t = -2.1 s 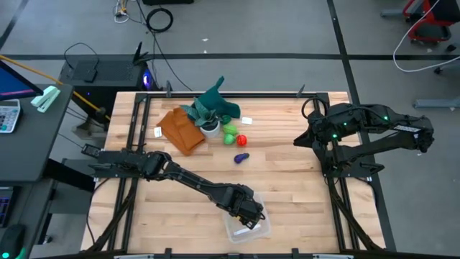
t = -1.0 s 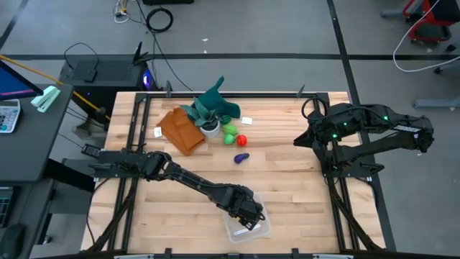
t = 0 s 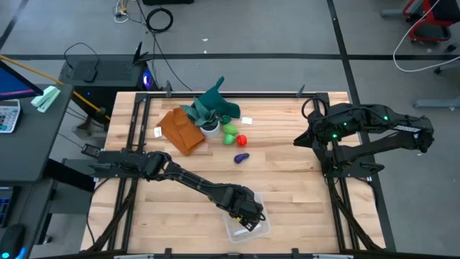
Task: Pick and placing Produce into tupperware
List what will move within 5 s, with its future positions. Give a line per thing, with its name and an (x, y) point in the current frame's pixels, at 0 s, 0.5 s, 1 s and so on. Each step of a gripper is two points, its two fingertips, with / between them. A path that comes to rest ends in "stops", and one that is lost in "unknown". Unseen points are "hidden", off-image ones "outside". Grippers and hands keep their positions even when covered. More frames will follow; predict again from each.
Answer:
robot's left gripper: (237, 211)/(246, 219) (240, 211)/(249, 219) (236, 190)/(244, 198) (212, 143)/(220, 149) (207, 145)/(213, 149) (241, 163)/(242, 165) (239, 151)/(239, 153) (214, 139)/(214, 139) (205, 139)/(205, 139) (193, 138)/(193, 138) (194, 144)/(193, 145)
robot's right gripper: (294, 144)/(294, 143) (294, 144)/(294, 143) (294, 144)/(294, 143) (294, 144)/(294, 143) (293, 142)/(294, 141) (289, 141)/(289, 140) (288, 132)/(289, 132) (275, 132)/(276, 131) (251, 141)/(252, 140) (241, 144)/(242, 143) (239, 146)/(240, 144)

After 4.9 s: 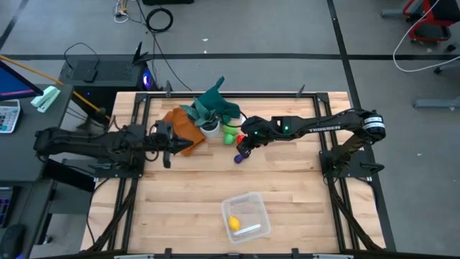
purple eggplant: (241, 158) (241, 158) (241, 158) hidden hidden hidden hidden hidden (229, 189) hidden hidden
robot's left gripper: (193, 142)/(193, 143) (193, 149)/(193, 149) (193, 149)/(193, 149) (193, 149)/(193, 149) (193, 149)/(193, 149) (193, 149)/(193, 149) (193, 149)/(193, 149) (193, 149)/(193, 149) (193, 150)/(193, 151) stops
robot's right gripper: (239, 144)/(240, 143) (238, 159)/(240, 154) (240, 166)/(240, 156) (242, 166)/(240, 155) (241, 166)/(240, 157) (241, 164)/(240, 159) (232, 160)/(232, 155) (223, 160)/(223, 154) (228, 184)/(227, 177) (236, 210)/(235, 203) (245, 222)/(244, 215)

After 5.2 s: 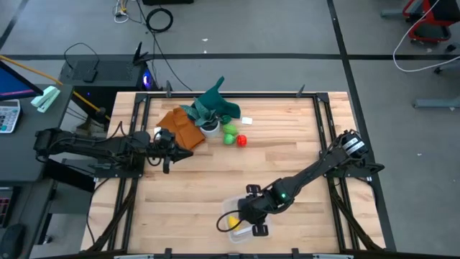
robot's right gripper: (247, 220)/(246, 213) (246, 221)/(245, 214) (246, 220)/(243, 214) (247, 217)/(244, 211) (245, 217)/(243, 210) (246, 217)/(243, 208) (242, 206)/(239, 196) (244, 168)/(246, 159) (263, 151)/(268, 144) (258, 157)/(263, 151) (249, 150)/(255, 138)

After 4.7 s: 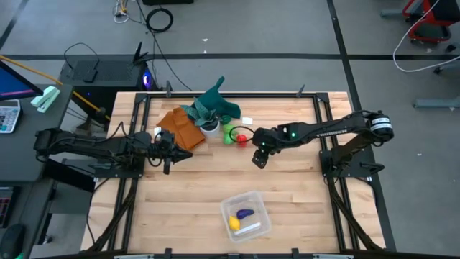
robot's right gripper: (254, 155)/(259, 147) (248, 148)/(253, 134) (247, 144)/(252, 130) (237, 145)/(239, 130) (239, 146)/(240, 132) (240, 148)/(240, 133) (240, 150)/(240, 136) (240, 148)/(240, 138) (241, 148)/(241, 138) (242, 148)/(242, 138) (242, 151)/(242, 141)

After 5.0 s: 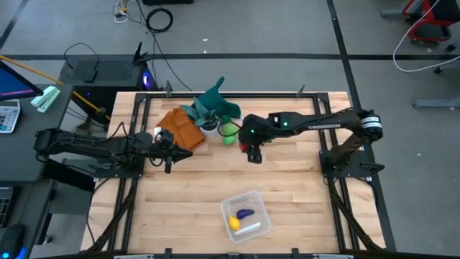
red tomato: (245, 145) (247, 179) (249, 212) (244, 224) stops
robot's right gripper: (242, 151)/(242, 141) (242, 182)/(241, 170) (248, 221)/(245, 208) (243, 231)/(239, 218) (247, 228)/(243, 216) stops

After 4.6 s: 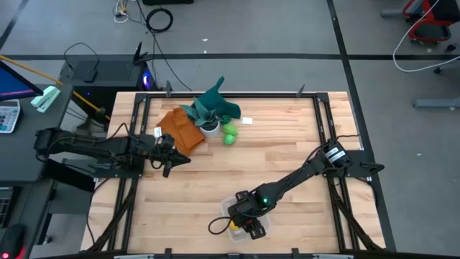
robot's right gripper: (246, 228)/(242, 217) (249, 228)/(244, 215) (248, 214)/(243, 200) (253, 186)/(255, 173) (239, 159)/(243, 149) (230, 144)/(234, 133) (227, 146)/(230, 135) stops

